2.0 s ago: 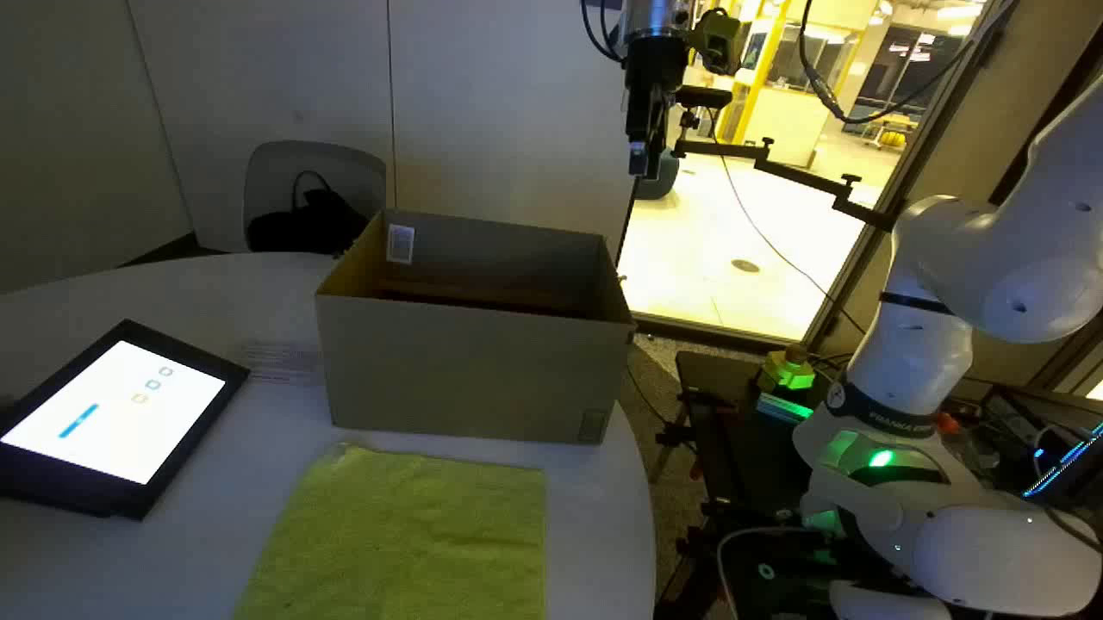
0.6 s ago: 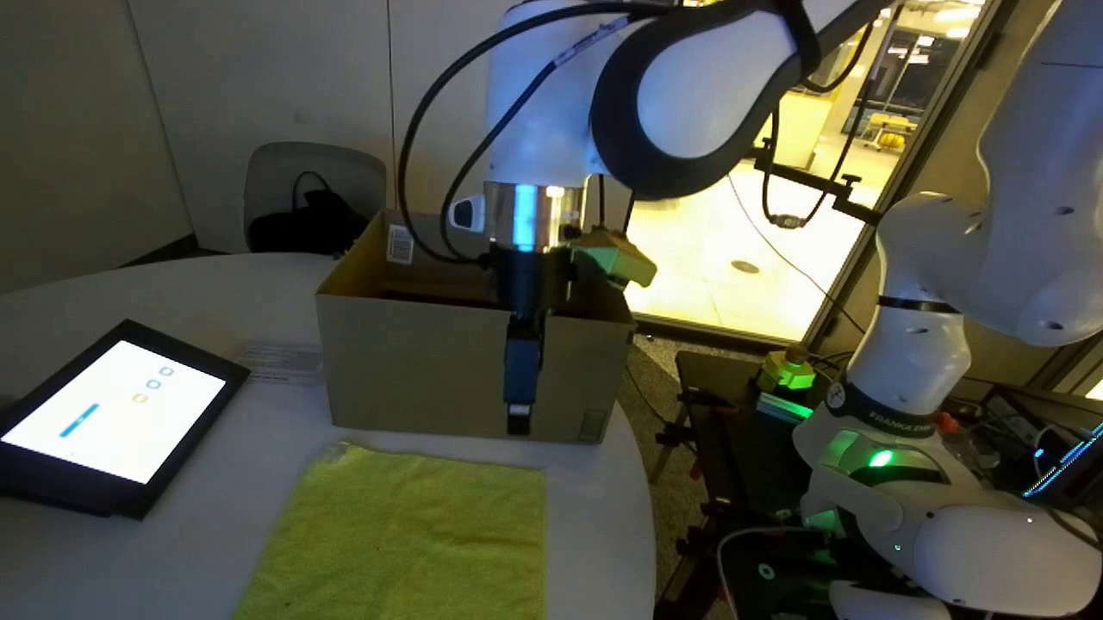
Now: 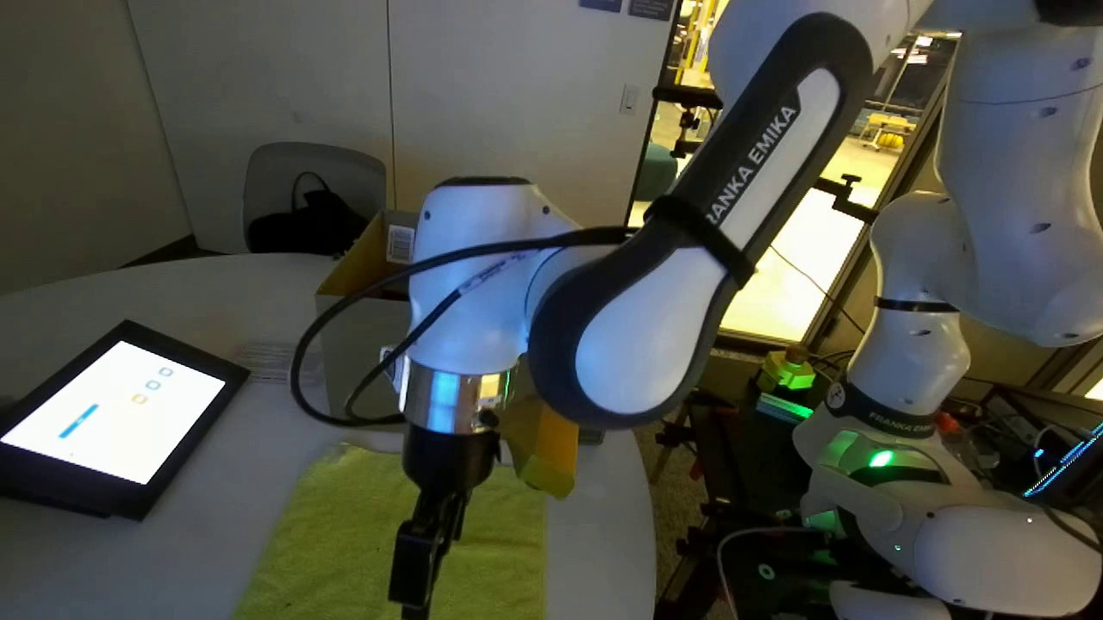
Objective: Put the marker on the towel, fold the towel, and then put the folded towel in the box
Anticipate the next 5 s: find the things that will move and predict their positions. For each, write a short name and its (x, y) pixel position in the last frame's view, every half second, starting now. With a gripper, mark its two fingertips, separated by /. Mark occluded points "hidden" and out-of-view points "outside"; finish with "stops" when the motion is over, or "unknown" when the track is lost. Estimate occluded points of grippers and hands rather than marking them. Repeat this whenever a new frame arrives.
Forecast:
black and white marker: hidden hidden hidden hidden hidden hidden hidden hidden (410, 548) (426, 541) (435, 542)
gripper: (448, 533)/(418, 608) outside outside outside outside outside outside (370, 604)/(366, 618) (420, 538)/(417, 548) (435, 530)/(431, 539) (441, 535)/(437, 545)

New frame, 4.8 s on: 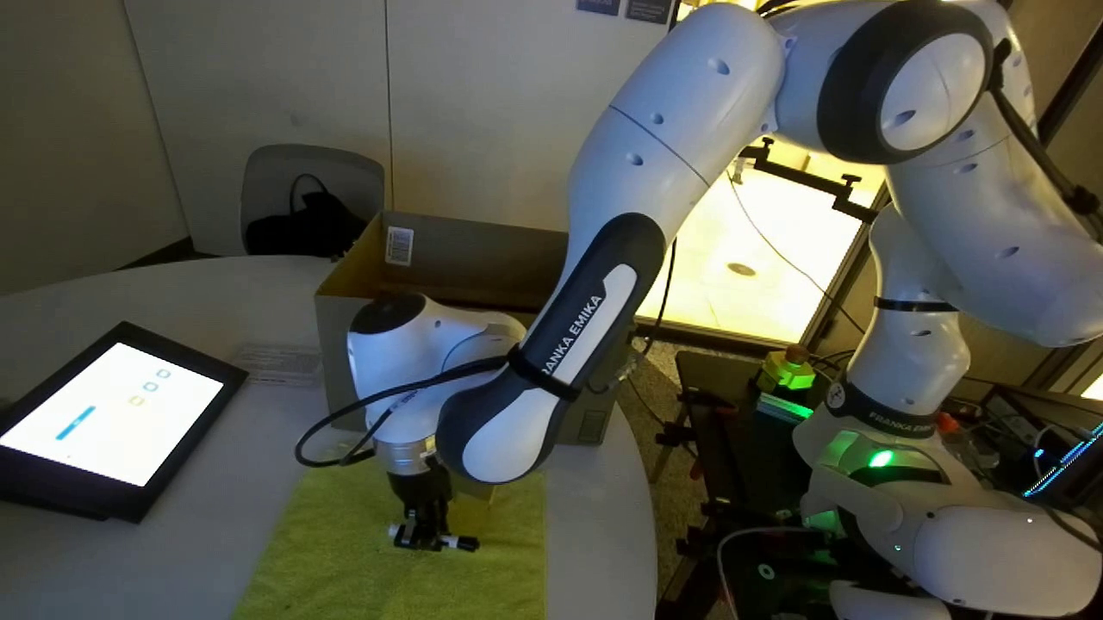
black and white marker: (433, 537) (438, 548) (442, 557) (443, 560) stops
gripper: (439, 532)/(436, 542) (445, 542)/(441, 552) (451, 538)/(437, 575) (480, 522)/(459, 588) (528, 547)/(520, 616) (526, 519)/(515, 577) (523, 483)/(503, 530) (526, 479)/(500, 519) (525, 479)/(496, 518) (519, 488)/(499, 515) (511, 506)/(509, 510)

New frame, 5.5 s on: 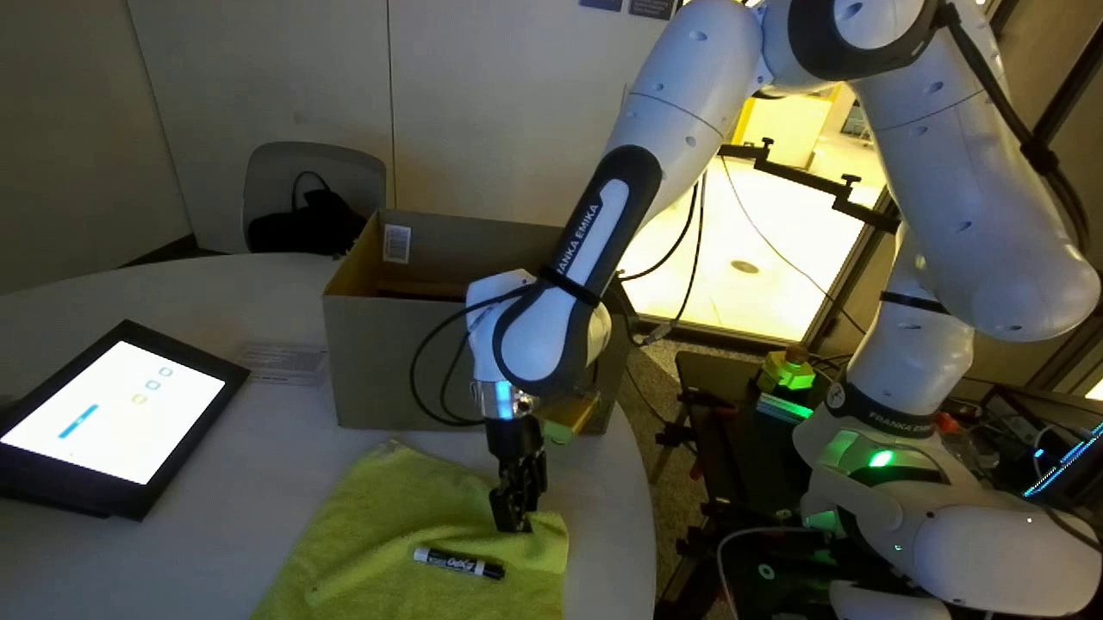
yellow towel: (420, 553) (422, 557) (419, 563) (414, 567) (410, 567) stops
gripper: (529, 531)/(527, 534) (528, 537)/(527, 540) (520, 608)/(520, 612) outside (502, 613)/outside (473, 591)/outside (443, 508)/(395, 564) (423, 474)/(368, 509) (413, 472)/(359, 500) (420, 477)/(366, 505) (417, 485)/(376, 507)

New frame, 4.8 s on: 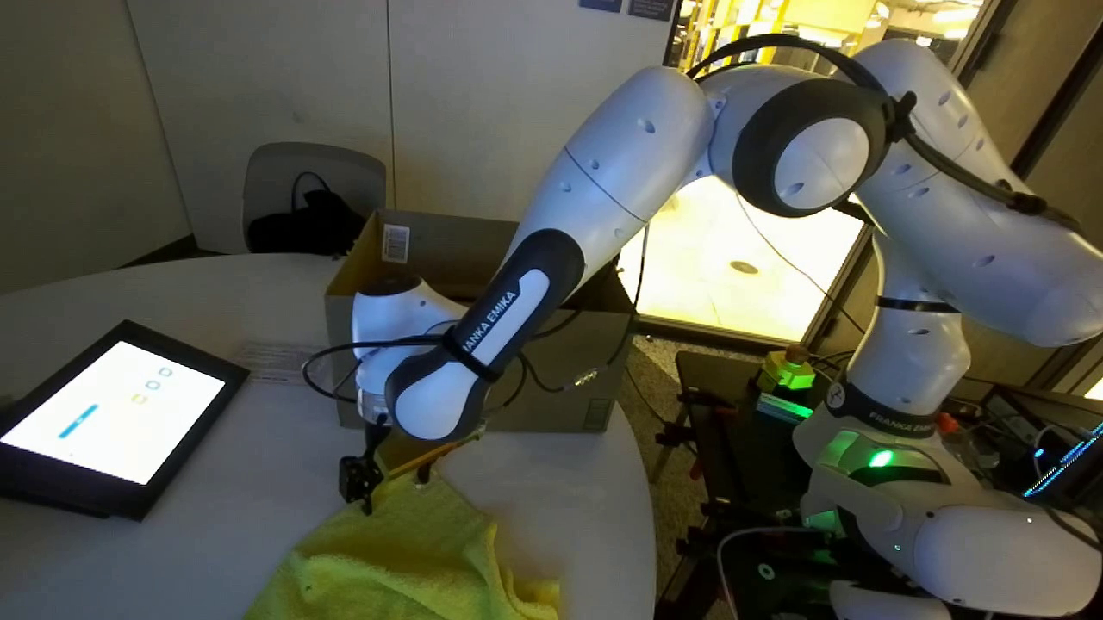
yellow towel: (402, 565) (402, 568) (408, 573) (415, 572) (421, 574) (421, 593) (405, 604) (400, 609) (396, 604) stops
gripper: (423, 479)/(370, 507) (407, 494)/(386, 506) (418, 513)/(415, 515) (416, 495)/(413, 497) (385, 534)/(384, 535) (323, 595)/(323, 595) (290, 554)/(275, 556) (325, 583)/(254, 607) (421, 594)/outside (501, 571)/outside (492, 551)/outside

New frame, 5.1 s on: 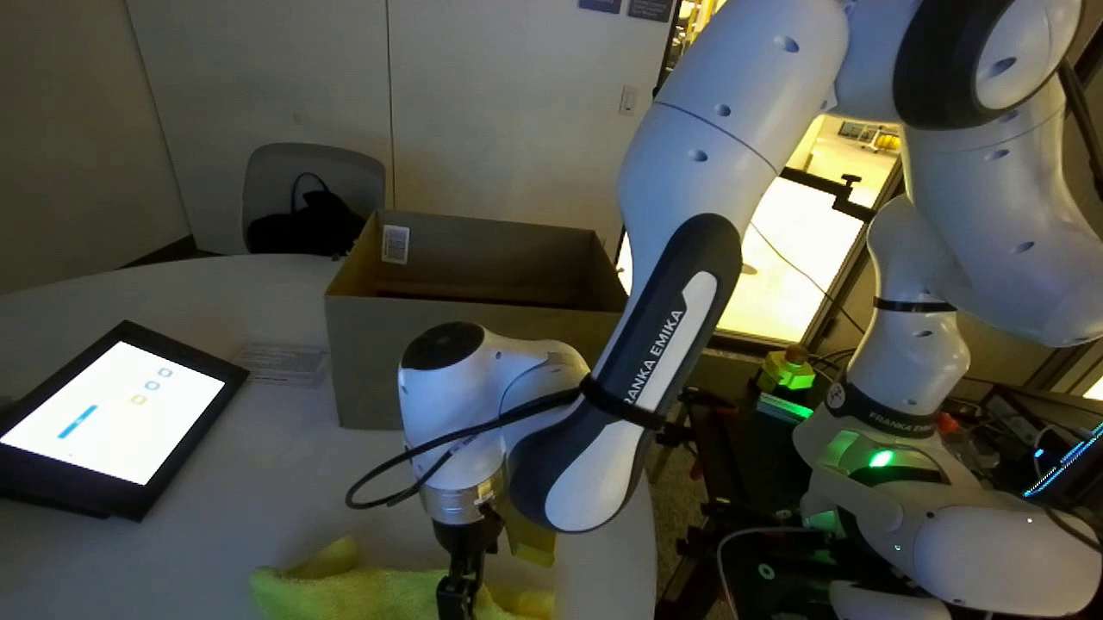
yellow towel: (396, 601) (396, 601) (396, 601) (398, 599) (406, 587) (428, 557) (437, 431) (452, 278) (483, 205) (512, 254) hidden
gripper: (488, 551)/outside (457, 553)/outside (434, 564)/outside (439, 568)/outside (435, 582)/(426, 608) (433, 537)/(431, 543) (423, 408)/(419, 412) (436, 236)/(432, 238) (482, 152)/(479, 152) (509, 241)/(506, 242) (527, 309)/(525, 311)

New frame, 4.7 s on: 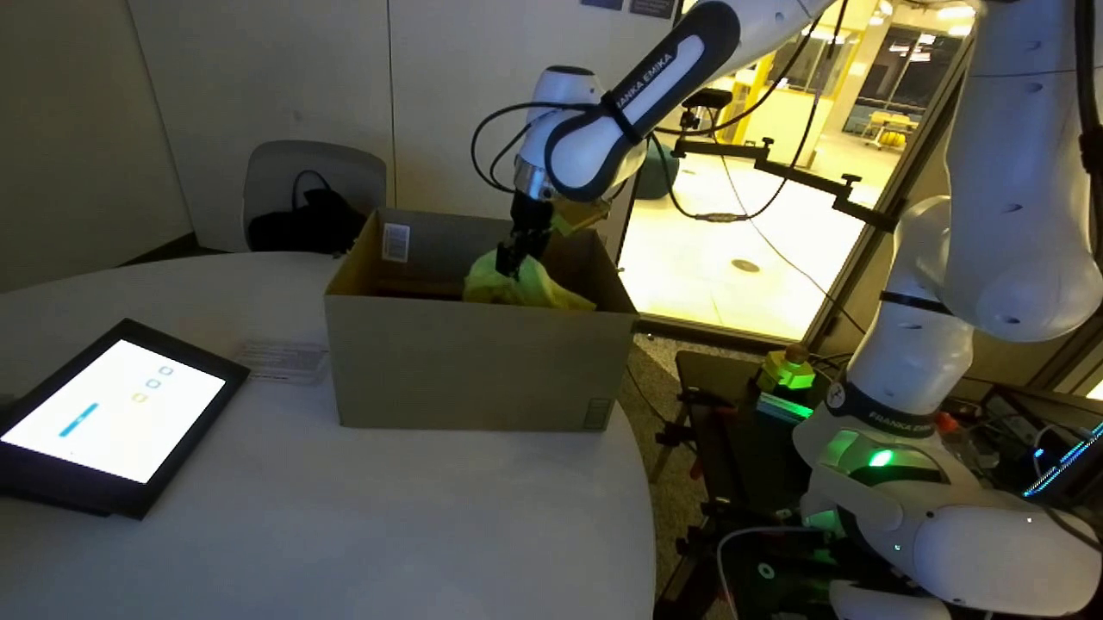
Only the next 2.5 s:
gripper: (517, 280)/(514, 281) (528, 320)/(526, 322) (522, 315)/(511, 326) (529, 267)/(506, 282) (585, 199)/(566, 201) (635, 132)/(619, 124)

